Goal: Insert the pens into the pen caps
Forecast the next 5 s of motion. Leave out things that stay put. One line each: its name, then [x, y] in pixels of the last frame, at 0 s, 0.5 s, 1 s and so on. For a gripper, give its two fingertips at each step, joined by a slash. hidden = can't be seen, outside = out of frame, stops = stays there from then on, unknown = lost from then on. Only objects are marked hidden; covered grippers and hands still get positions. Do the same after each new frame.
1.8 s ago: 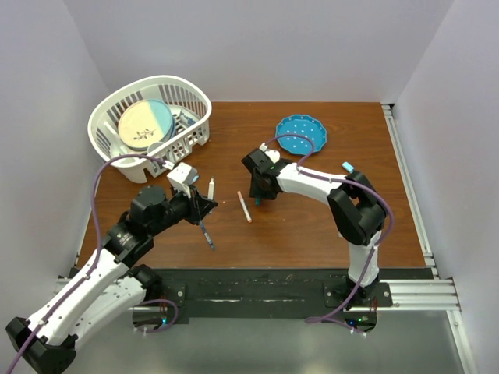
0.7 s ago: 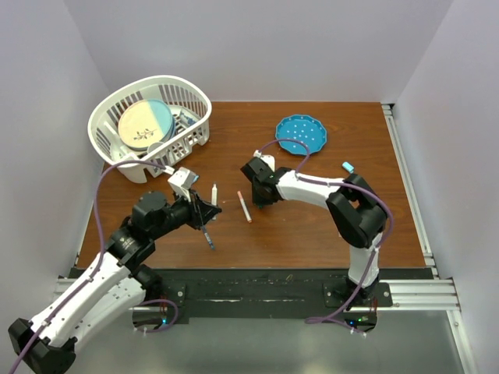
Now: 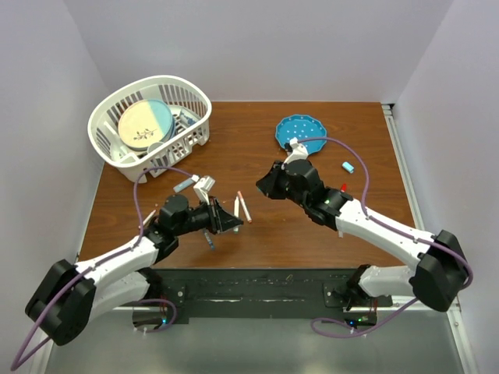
white marker pen: [236, 214] [242, 211] [245, 210] [245, 210] [245, 210] [245, 211] [245, 211] [245, 211] [246, 214] stops
green pen cap: [259, 188] [250, 182] [246, 187] [245, 188] [246, 188] [245, 185] [246, 183] [246, 187] [247, 195] [249, 199] [252, 198]
robot's left gripper: [241, 221]/[242, 221] [249, 217]/[249, 218] [250, 216]/[251, 216] [250, 216]/[251, 216] [250, 216]/[251, 216] [251, 217]/[251, 217] [251, 217]/[251, 218] [251, 217]/[251, 217] [251, 219]/[252, 219] [252, 222]/[253, 223] [253, 222]/[253, 223]
robot's right gripper: [258, 183]/[260, 183] [249, 177]/[251, 178] [245, 181]/[247, 181] [244, 182]/[246, 182] [245, 182]/[247, 182] [244, 179]/[246, 179] [245, 178]/[247, 178] [246, 181]/[248, 181] [246, 191]/[247, 191] [248, 197]/[249, 197] [251, 200]/[252, 200]

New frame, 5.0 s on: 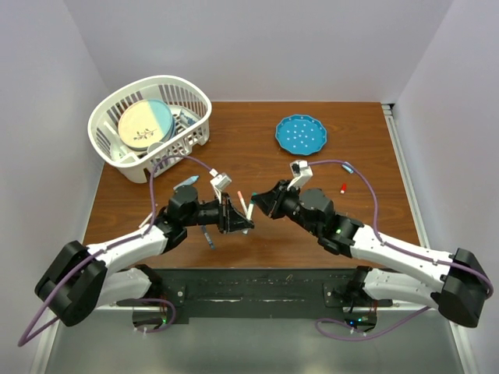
white marker pen: [249, 215] [246, 189] [243, 196] [242, 203] [243, 204] [244, 211] [242, 217] [241, 222] [243, 214] [255, 198] [265, 202]
green pen cap: [253, 198] [248, 173] [245, 178] hidden hidden hidden hidden hidden hidden hidden [264, 189]
robot's left gripper: [253, 222]/[253, 222] [250, 197]/[251, 198] [248, 205]/[249, 205] [248, 209]/[248, 210] [248, 209]/[248, 210] [248, 216]/[248, 217] [247, 223]/[247, 224] [246, 228]/[246, 228] [245, 223]/[245, 224] [238, 204]/[241, 212] [220, 195]/[233, 207]
robot's right gripper: [251, 200]/[253, 200] [249, 233]/[249, 233] [241, 191]/[259, 186] [236, 178]/[250, 174] [238, 181]/[239, 181] [239, 193]/[241, 193] [238, 201]/[239, 200] [233, 206]/[234, 206] [233, 204]/[234, 203] [243, 192]/[244, 191] [261, 182]/[263, 182]

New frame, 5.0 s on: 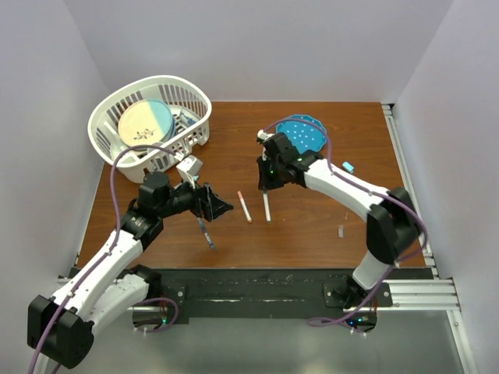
green pen cap: [264, 189] [254, 190] stops
thin blue pen: [206, 234] [206, 234] [206, 234] [206, 234] [206, 234] [206, 234] [206, 234] [206, 234] [214, 230] [227, 225] [247, 218]
robot's left gripper: [217, 196]/[232, 205] [202, 195]/[221, 198] [198, 199]/[218, 203] [196, 197]/[216, 202] [186, 211]/[199, 206] [185, 237]/[196, 231] [194, 238]/[205, 232] [197, 244]/[209, 238] [201, 243]/[201, 243] [240, 222]/[240, 222] [250, 222]/[250, 222]
robot's right gripper: [261, 187]/[262, 186] [251, 188]/[253, 188] [262, 175]/[273, 172] [332, 177]/[344, 178] [331, 192]/[342, 193] [328, 188]/[339, 189] [328, 187]/[338, 188] [328, 187]/[338, 188] [313, 190]/[323, 192] [264, 199]/[274, 201] [246, 203]/[253, 203]

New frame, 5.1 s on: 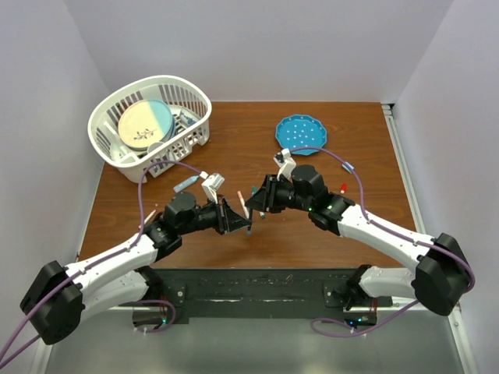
thin blue pen: [250, 217] [244, 215] [234, 209] [227, 205] [223, 203] stops
robot's left gripper: [250, 222]/[250, 222] [253, 223]/[254, 224] [245, 219]/[246, 220] [234, 206]/[234, 207] [230, 209]/[231, 210] stops
robot's right gripper: [245, 204]/[249, 203] [240, 205]/[240, 205] [255, 194]/[265, 193] [326, 211]/[338, 214] [334, 220]/[348, 225] [333, 223]/[346, 227] [320, 220]/[331, 224] [322, 206]/[330, 213] [336, 217]/[341, 228] [338, 224]/[340, 236] [338, 228]/[340, 234]

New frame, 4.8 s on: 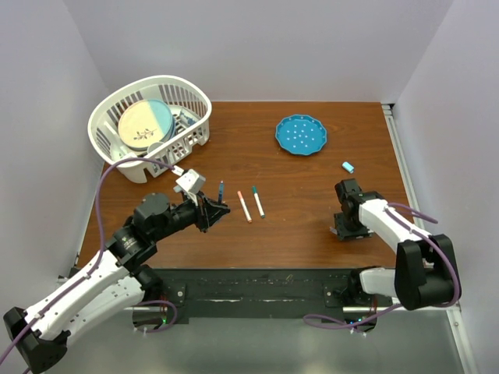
thin blue pen: [220, 200] [221, 200] [224, 202] [225, 205] [222, 206] [225, 206] [238, 219] [251, 223] [256, 223] stops
clear pen cap: [335, 231] [332, 227] [331, 225] [331, 225] [331, 225] [324, 224] [315, 227] [294, 206] [270, 192] [261, 192] [260, 193]
robot's left gripper: [228, 207]/[229, 207] [229, 207]/[229, 208] [231, 209]/[232, 210] [232, 212]/[232, 213] [230, 212]/[231, 213] [233, 214]/[234, 214] [245, 228]/[246, 228] [258, 233]/[259, 234] [264, 233]/[264, 233] stops
robot's right gripper: [338, 228]/[340, 237] [334, 217]/[335, 218] [324, 202]/[330, 206] [327, 218]/[341, 224] [327, 222]/[337, 225] [322, 221]/[325, 222] [314, 222]/[317, 222] [296, 204]/[298, 205] [267, 182]/[269, 183] [260, 186]/[261, 187] [259, 187]/[261, 187]

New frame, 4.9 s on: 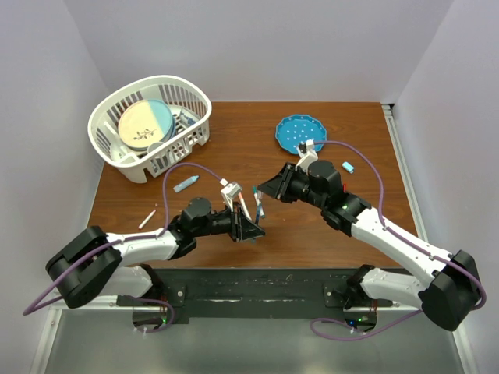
thin blue pen: [257, 222] [257, 222] [257, 224] [256, 229] [251, 236] [250, 217] [246, 216] [245, 218] [246, 225] [257, 220] [270, 207]
clear pen cap: [260, 193] [260, 195] [261, 201] [260, 210] [255, 217] [253, 198] [247, 196] [246, 196] [249, 206] hidden hidden
robot's left gripper: [264, 231]/[265, 232] [264, 230]/[265, 231] [265, 231]/[265, 232] [264, 236]/[264, 236] [258, 243]/[258, 243] [257, 231]/[257, 232] [255, 223]/[255, 224] [255, 228]/[255, 228] [255, 233]/[255, 234] [256, 231]/[256, 232] [239, 214]/[248, 224]
robot's right gripper: [259, 187]/[261, 188] [259, 189]/[261, 189] [260, 196]/[262, 196] [258, 204]/[260, 204] [253, 215]/[255, 215] [245, 212]/[254, 211] [242, 200]/[257, 197] [237, 195]/[247, 192] [242, 209]/[243, 209] [245, 204]/[246, 204] [269, 174]/[270, 174]

